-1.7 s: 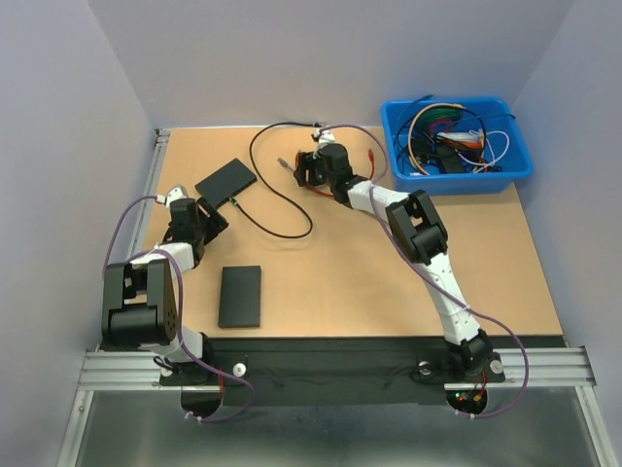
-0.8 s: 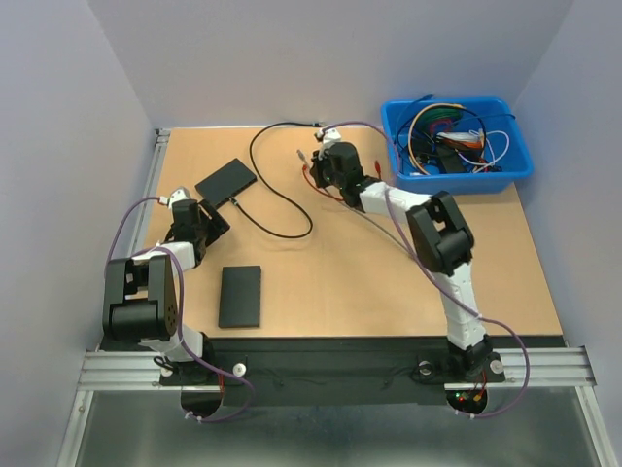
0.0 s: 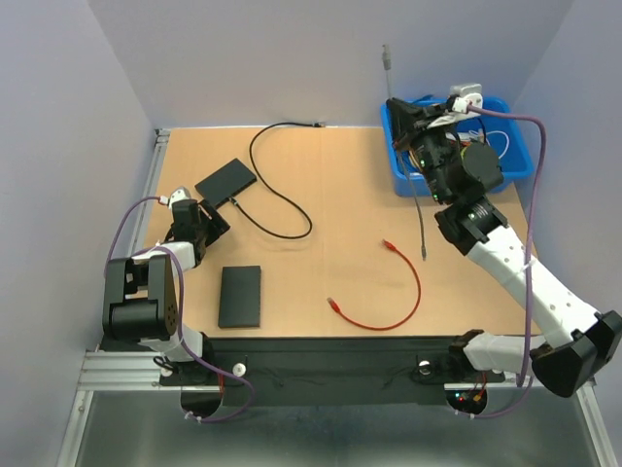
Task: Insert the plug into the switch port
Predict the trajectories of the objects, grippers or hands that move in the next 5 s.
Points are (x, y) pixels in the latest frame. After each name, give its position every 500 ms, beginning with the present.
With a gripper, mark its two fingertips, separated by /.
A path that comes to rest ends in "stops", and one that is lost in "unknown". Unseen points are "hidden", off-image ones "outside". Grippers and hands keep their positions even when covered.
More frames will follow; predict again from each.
black network switch: (240, 297) (240, 297) (241, 297) (243, 299) (244, 301) (245, 303) (245, 303) (243, 303) (251, 292) (275, 273) (287, 264)
grey ethernet cable: (404, 163) (384, 261) (369, 313) (362, 323) (363, 318) (367, 312) (369, 307) stops
red ethernet cable: (410, 313) (452, 332) (471, 341) stops
robot's left gripper: (207, 235)/(225, 222) (215, 231)/(233, 218) (227, 257)/(245, 241) (237, 257)/(254, 242) (261, 247)/(278, 235) (260, 240)/(278, 229) (231, 257)/(252, 242) (232, 275)/(253, 260) (235, 268)/(256, 254) (264, 246)/(283, 233) (276, 225)/(297, 216)
robot's right gripper: (385, 100)/(385, 100) (321, 244)/(321, 244) (316, 293)/(316, 293) (298, 303)/(298, 303) (291, 300)/(291, 300) (320, 278)/(336, 271) (289, 292)/(305, 283) (255, 306)/(268, 300) (251, 303)/(264, 298) (287, 255)/(300, 255) (295, 252)/(309, 249)

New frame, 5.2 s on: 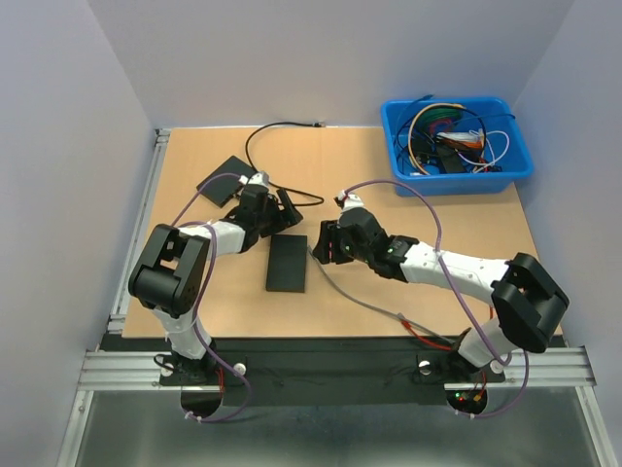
black network switch: (287, 264) (287, 264) (287, 264) (287, 264) (296, 267) (301, 269) stops
grey ethernet cable: (369, 306) (369, 306) (369, 306) (371, 306) (382, 310) (387, 310) (385, 308) stops
red ethernet cable: (471, 341) (471, 341) (471, 341) (471, 341) (474, 339) (478, 335) stops
robot's left gripper: (281, 225)/(302, 216) (294, 225)/(315, 219) (262, 240)/(286, 232) (271, 245)/(294, 238) (292, 242)/(315, 239) (305, 219)/(323, 221) (331, 238)/(346, 242) (334, 234)/(347, 236) (336, 231)/(342, 231) (338, 232)/(343, 233) (339, 235)/(342, 236)
robot's right gripper: (314, 252)/(330, 249) (328, 267)/(345, 264) (316, 261)/(331, 259) (322, 261)/(327, 260) (346, 272)/(347, 272) (350, 260)/(350, 260) (344, 260)/(344, 260) (341, 263)/(342, 263) (341, 262)/(341, 262) (340, 260)/(340, 260) (332, 264)/(346, 258)

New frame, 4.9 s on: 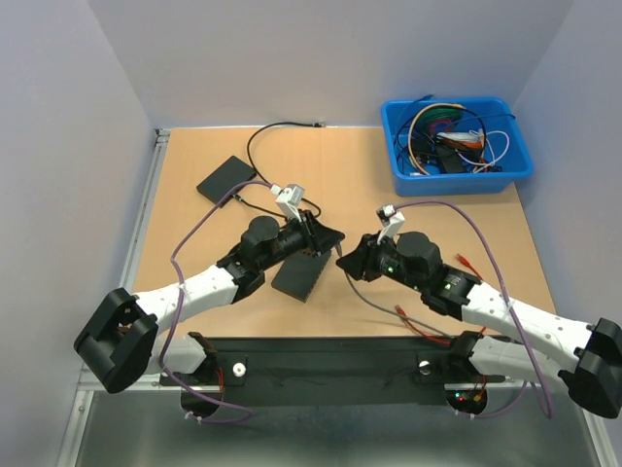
grey ethernet cable: (383, 309) (378, 313) (375, 315) (375, 315) (375, 315) (375, 315) (383, 314) (385, 321) (382, 324) stops
robot's left gripper: (340, 233)/(343, 233) (331, 243)/(332, 246) (320, 251)/(320, 255) (323, 249)/(323, 253) (323, 249)/(323, 252) (321, 235)/(329, 253) (269, 229)/(296, 228) (258, 245)/(287, 241) (278, 250)/(304, 247) (296, 243)/(320, 244) (306, 242)/(328, 245)
robot's right gripper: (335, 262)/(343, 260) (328, 272)/(333, 259) (327, 284)/(326, 271) (320, 273)/(321, 265) (319, 269)/(319, 266) (320, 268)/(321, 266) (342, 268)/(344, 266) (350, 289)/(352, 288) (337, 293)/(340, 291) (329, 296)/(332, 295) (325, 296)/(327, 294)

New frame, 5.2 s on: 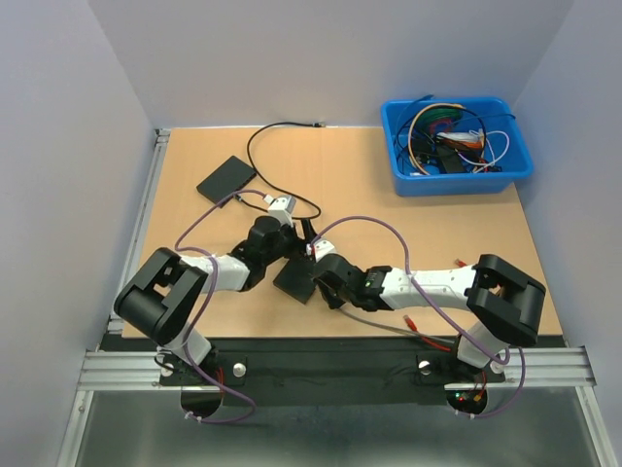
robot's left gripper: (301, 239)/(324, 241) (285, 237)/(309, 236) (285, 245)/(309, 244) (288, 245)/(311, 243) (289, 245)/(311, 243) (294, 246)/(306, 245) (295, 245)/(306, 245) (296, 245)/(306, 244) stops

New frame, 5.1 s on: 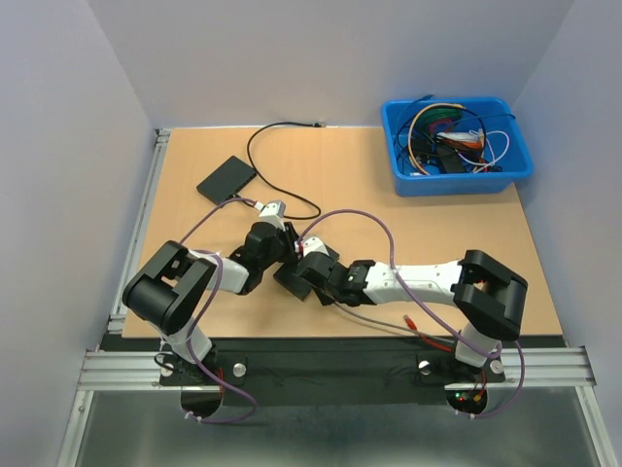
black network switch: (306, 268) (306, 267) (306, 267) (306, 266) (303, 261) (300, 260) (299, 263) (297, 257) (296, 257) (295, 255) (288, 252)
grey ethernet cable: (376, 321) (375, 323) (375, 322) (375, 321) (372, 319) (371, 318) (372, 320) (369, 319) (369, 319) (370, 313) (377, 301)
robot's left gripper: (301, 245)/(308, 244) (302, 243)/(308, 243) (303, 243)/(308, 243) (300, 246)/(305, 245) (310, 249)/(310, 249) (310, 250)/(310, 250) (320, 261)/(324, 261) (285, 250)/(302, 246) (268, 238)/(283, 234) (270, 246)/(284, 242) (265, 252)/(279, 247)
robot's right gripper: (321, 290)/(324, 289) (321, 290)/(323, 288) (320, 289)/(322, 288) (319, 289)/(321, 287) (305, 278)/(307, 276) (303, 279)/(305, 278) (304, 287)/(321, 277) (326, 265)/(348, 258) (324, 272)/(347, 266) (316, 264)/(338, 258) (308, 259)/(328, 253)

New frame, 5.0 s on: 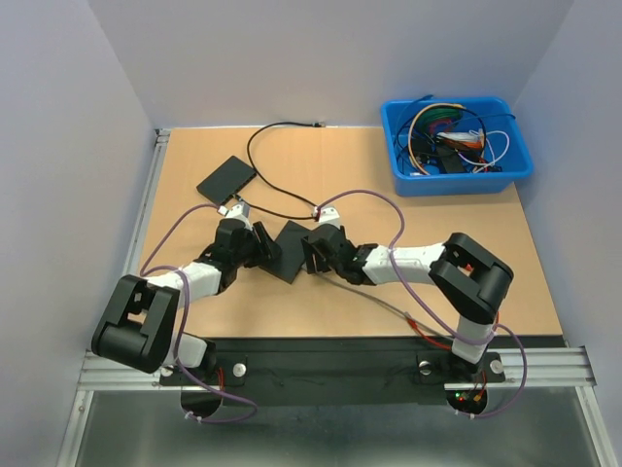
black network switch: (288, 252) (290, 251) (290, 251) (290, 251) (290, 251) (290, 251) (290, 251) (284, 259) (278, 260) (271, 258) (268, 239)
grey ethernet cable: (377, 301) (376, 300) (376, 300) (376, 300) (376, 300) (376, 300) (375, 304) (358, 330) (352, 322) (349, 298) (325, 318)
red ethernet cable: (484, 338) (484, 338) (484, 338) (484, 338) (484, 338) (478, 336) (428, 347) (392, 354) (374, 340) (361, 319) (376, 336)
robot's right gripper: (308, 259)/(329, 253) (354, 254)/(368, 252) (397, 306)/(411, 309) (395, 323)/(426, 328) (389, 327)/(419, 333) (394, 327)/(403, 328) (354, 311)/(354, 311) (318, 327)/(318, 327) (298, 345)/(298, 345) (295, 312)/(295, 312) (308, 320)/(308, 320)

